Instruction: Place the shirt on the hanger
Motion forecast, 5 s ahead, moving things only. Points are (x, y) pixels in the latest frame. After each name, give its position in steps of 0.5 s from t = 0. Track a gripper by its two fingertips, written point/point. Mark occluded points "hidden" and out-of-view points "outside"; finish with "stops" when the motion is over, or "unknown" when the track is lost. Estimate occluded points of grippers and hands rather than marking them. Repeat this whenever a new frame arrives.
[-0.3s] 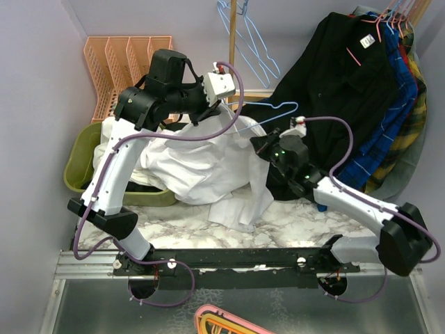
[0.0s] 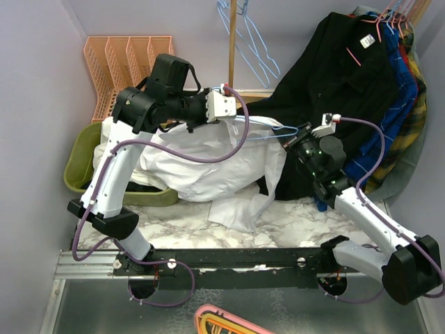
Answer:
white shirt: (216, 164) (216, 162) (217, 161) (217, 159) (219, 159) (219, 160) (226, 167) (228, 179) (228, 183) stops
light blue wire hanger: (252, 127) (248, 125) (244, 123) (240, 120) (238, 115) (237, 115) (240, 128) (239, 143) (238, 151) (240, 153) (241, 153)
robot's left gripper: (217, 119)/(217, 120) (209, 106)/(209, 107) (206, 107)/(206, 108) (207, 100)/(207, 102) (213, 102)/(213, 104) (216, 101)/(216, 103) (221, 117)/(221, 118) (223, 139)/(222, 140) (223, 144)/(222, 145) (225, 149)/(225, 150) (225, 148)/(225, 149)
robot's right gripper: (276, 127)/(276, 128) (279, 125)/(280, 125) (282, 132)/(283, 132) (287, 125)/(288, 126) (244, 124)/(244, 124) (232, 116)/(247, 114) (278, 155)/(299, 134) (257, 160)/(273, 135) (257, 166)/(259, 159) (253, 167)/(254, 162) (248, 168)/(248, 165)

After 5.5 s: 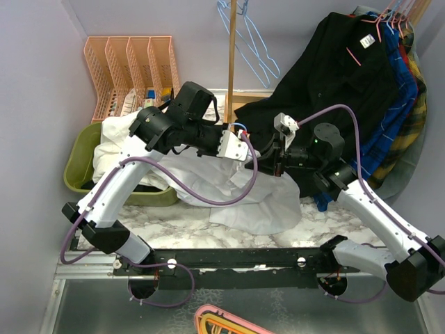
white shirt: (231, 186) (231, 184) (231, 184) (233, 187) (236, 185) (242, 170) (260, 144) (284, 116) (292, 103) (296, 103) (296, 105)
light blue wire hanger: (245, 154) (254, 157) (263, 160) (270, 164) (277, 157) (295, 133) (323, 92) (332, 47) (341, 28) stops
robot's left gripper: (231, 149)/(231, 151) (235, 127)/(230, 159) (199, 119)/(201, 147) (187, 132)/(187, 132) (179, 114)/(185, 140) (161, 63)/(184, 93) (163, 74)/(188, 97) (159, 89)/(184, 109) (158, 91)/(184, 110) stops
robot's right gripper: (245, 165)/(245, 163) (254, 169)/(255, 168) (270, 173)/(271, 172) (279, 180)/(280, 179) (290, 173)/(292, 172) (292, 158)/(294, 158) (327, 109)/(329, 109) (342, 62)/(344, 62) (352, 41)/(355, 41) stops

